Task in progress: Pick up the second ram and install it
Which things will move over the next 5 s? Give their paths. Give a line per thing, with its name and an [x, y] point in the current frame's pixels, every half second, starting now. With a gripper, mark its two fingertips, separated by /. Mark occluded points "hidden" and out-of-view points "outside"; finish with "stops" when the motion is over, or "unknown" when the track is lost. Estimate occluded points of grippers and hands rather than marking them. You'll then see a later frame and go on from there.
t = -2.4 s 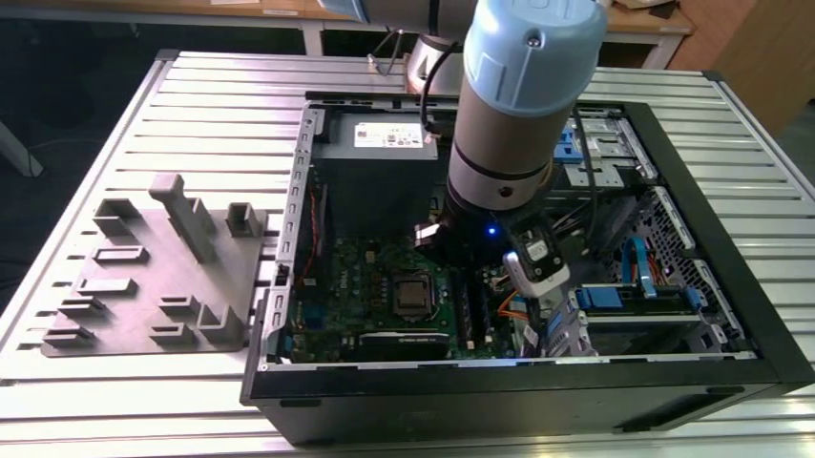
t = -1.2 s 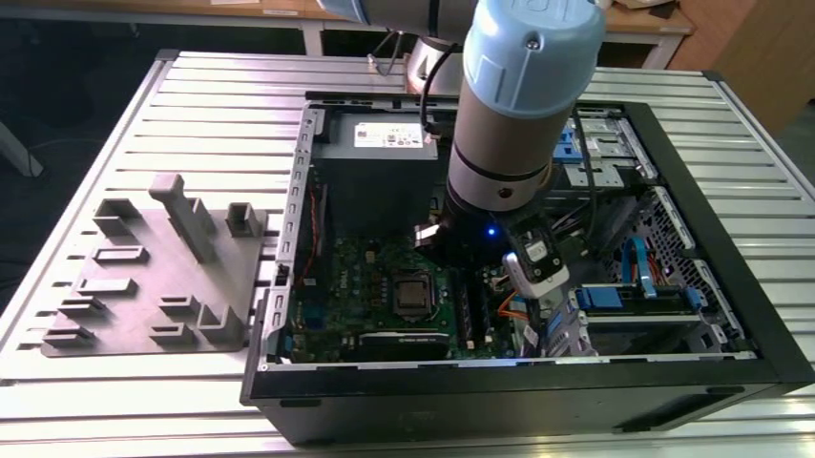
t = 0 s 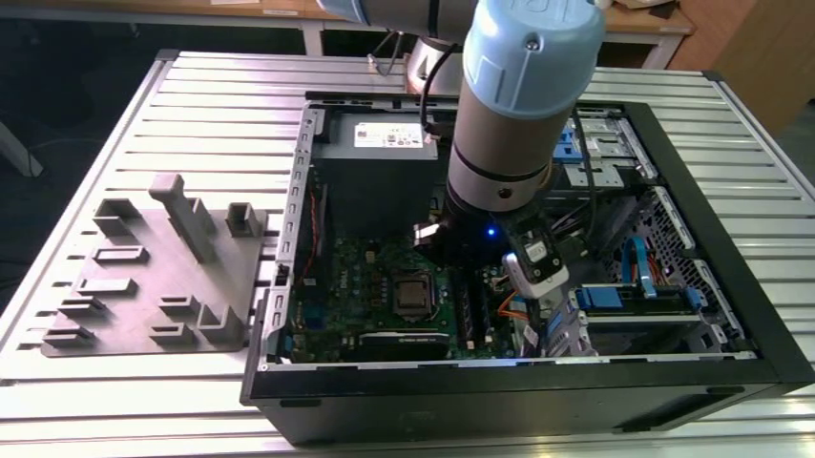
gripper: [468, 281]/[463, 281] [468, 280]/[463, 280] [470, 275]/[465, 275] [471, 270]/[466, 270] stops

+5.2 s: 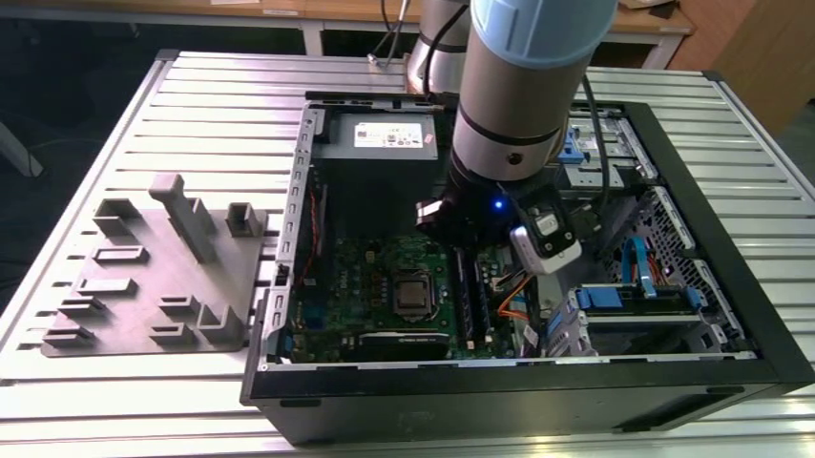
gripper: [469, 264]/[469, 264] [469, 262]/[469, 262] [468, 258]/[468, 258] [467, 255]/[467, 255] [467, 254]/[467, 254] [467, 254]/[467, 254] [467, 254]/[467, 254] [466, 252]/[466, 252] [465, 249]/[465, 249] stops

